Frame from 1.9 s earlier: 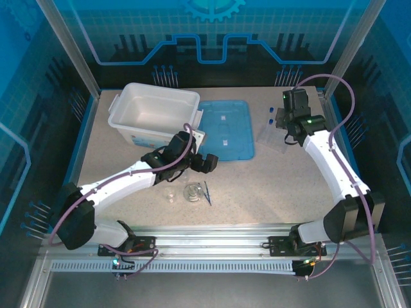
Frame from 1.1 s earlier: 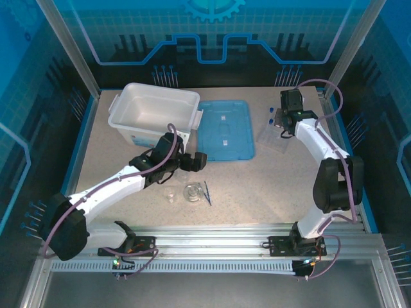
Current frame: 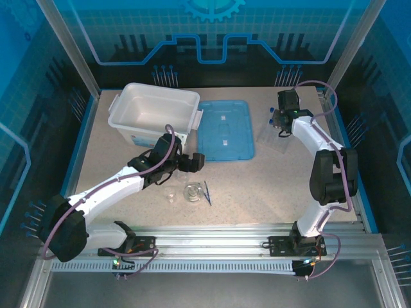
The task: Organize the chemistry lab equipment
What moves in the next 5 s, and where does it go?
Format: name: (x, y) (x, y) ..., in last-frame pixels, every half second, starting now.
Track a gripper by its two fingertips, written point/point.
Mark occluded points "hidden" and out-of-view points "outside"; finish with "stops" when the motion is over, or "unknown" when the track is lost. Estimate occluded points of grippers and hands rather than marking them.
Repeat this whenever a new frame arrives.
blue plastic lid: (225, 130) (225, 130) (225, 130) (225, 130) (225, 130) (225, 130) (225, 127) (224, 114) (224, 109) stops
robot's left gripper: (179, 153)/(201, 158) (179, 153)/(200, 157) (180, 151)/(201, 155) (174, 151)/(196, 153) (172, 156)/(193, 157) stops
robot's right gripper: (281, 121)/(286, 122) (283, 115)/(292, 117) (264, 115)/(276, 118) (225, 150)/(235, 155) (217, 148)/(225, 157) (216, 154)/(221, 164) (221, 149)/(225, 159) (223, 133)/(226, 143) (226, 125)/(227, 135) (228, 125)/(229, 132) (229, 120)/(231, 126)

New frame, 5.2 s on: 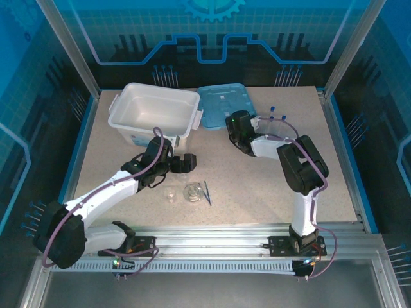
blue plastic lid: (227, 106) (227, 102) (232, 95) (236, 87) (234, 93) (230, 102) (225, 111) (225, 114) stops
robot's left gripper: (172, 158)/(193, 159) (173, 158)/(193, 159) (173, 159)/(193, 160) (173, 156)/(194, 157) (174, 153)/(195, 153) (173, 156)/(194, 157) (172, 161)/(193, 161) (172, 161)/(192, 162) (169, 161)/(190, 161) (164, 172)/(182, 173) (179, 183)/(194, 189)
robot's right gripper: (230, 119)/(231, 125) (233, 110)/(234, 115) (234, 113)/(235, 115) (245, 104)/(247, 106) (249, 105)/(250, 107) (239, 118)/(240, 119) (235, 126)/(237, 131) (236, 131)/(239, 138) (237, 135)/(241, 142) (215, 150)/(229, 151) (221, 164)/(235, 159)

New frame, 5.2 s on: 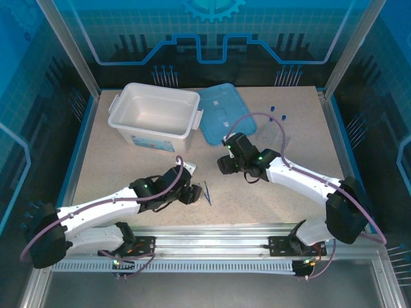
glass alcohol lamp: (193, 192) (193, 192) (193, 191) (195, 176) (198, 160) (200, 145) (192, 137) (184, 129) (176, 121) (179, 126) (182, 129)
robot's left gripper: (184, 183)/(197, 189) (187, 184)/(195, 188) (188, 185)/(195, 188) (190, 185)/(194, 187) (191, 179)/(195, 180) (196, 139)/(200, 141) (178, 107)/(183, 108) (168, 107)/(172, 107) (173, 115)/(177, 116) (176, 123)/(180, 124) (180, 127)/(184, 128)
robot's right gripper: (223, 163)/(236, 157) (228, 163)/(241, 159) (229, 164)/(241, 159) (229, 164)/(241, 159) (231, 162)/(243, 158) (229, 151)/(241, 147) (225, 142)/(237, 139) (223, 139)/(235, 136) (221, 143)/(233, 139) stops

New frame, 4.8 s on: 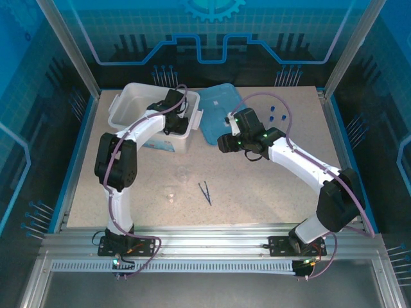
small glass flask: (183, 174) (183, 174) (183, 174) (183, 174) (183, 174) (183, 174) (183, 174) (183, 174) (183, 174) (182, 164) (171, 134)
robot's left gripper: (180, 128)/(183, 128) (180, 126)/(185, 127) (175, 127)/(187, 130) (171, 124)/(189, 128) (169, 115)/(188, 119) (172, 150)/(190, 156) (169, 166)/(183, 170) (175, 169)/(187, 172) (178, 169)/(185, 171) (179, 159)/(186, 161) (170, 124)/(178, 126)
robot's right gripper: (221, 143)/(233, 140) (222, 143)/(234, 139) (222, 143)/(234, 139) (222, 142)/(235, 139) (222, 142)/(237, 138) (220, 147)/(234, 142) (218, 154)/(233, 148) (217, 157)/(231, 151) (217, 158)/(231, 151) (217, 157)/(231, 151) (214, 153)/(228, 147)

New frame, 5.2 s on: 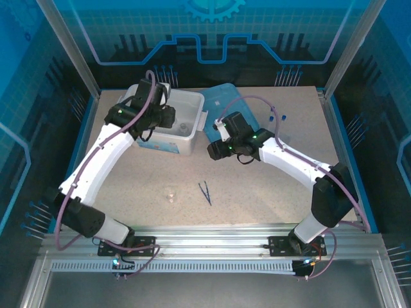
small glass flask: (167, 121) (166, 120) (168, 124) (170, 128) (170, 130) (170, 130) (170, 130) (170, 130) (170, 130) hidden (170, 130)
robot's left gripper: (162, 114)/(170, 115) (159, 112)/(166, 113) (163, 120)/(170, 121) (165, 127)/(171, 128) (166, 127)/(173, 128) (167, 127)/(173, 128) (166, 128)/(175, 130) (163, 127)/(177, 129) (155, 117)/(172, 119) (157, 158)/(176, 162) (155, 184)/(174, 187)

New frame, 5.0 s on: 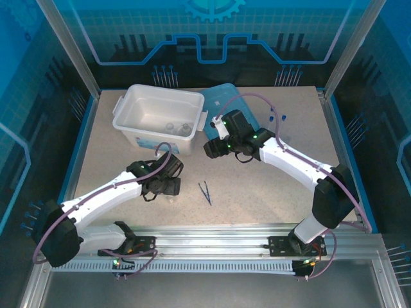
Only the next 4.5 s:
small glass beaker: (170, 194) (170, 194) (170, 194) (171, 191) hidden (159, 117) (149, 116) hidden hidden hidden
robot's left gripper: (155, 184)/(174, 186) (161, 188)/(178, 190) (164, 193)/(178, 195) (164, 192)/(174, 193) (156, 147)/(169, 148) (150, 112)/(162, 114) (142, 114)/(153, 114) (143, 122)/(153, 122) (147, 127)/(157, 127) (151, 132)/(160, 132)

